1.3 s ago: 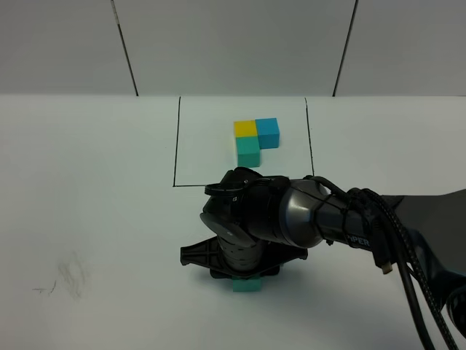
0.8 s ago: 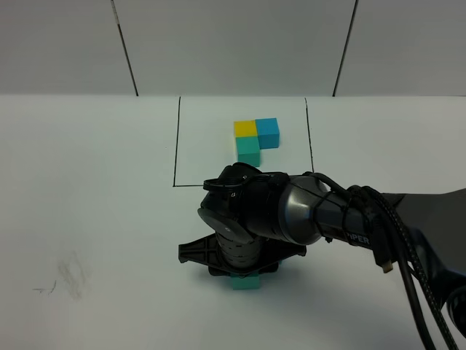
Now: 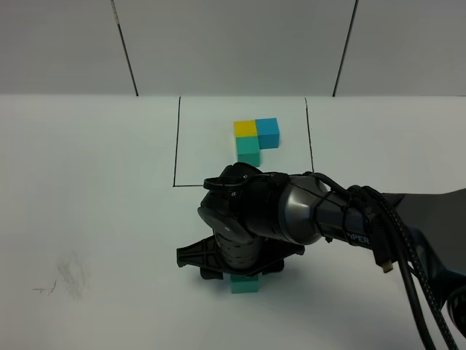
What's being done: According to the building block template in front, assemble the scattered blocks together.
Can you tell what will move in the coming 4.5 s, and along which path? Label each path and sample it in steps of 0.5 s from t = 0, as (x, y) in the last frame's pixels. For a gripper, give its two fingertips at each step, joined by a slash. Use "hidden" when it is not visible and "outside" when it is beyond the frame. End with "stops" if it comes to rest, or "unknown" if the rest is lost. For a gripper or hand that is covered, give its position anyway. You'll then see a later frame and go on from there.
black robot gripper: (221, 273)/(266, 268) (231, 253)/(280, 240) (291, 180)/(292, 153) outside outside outside outside outside outside outside

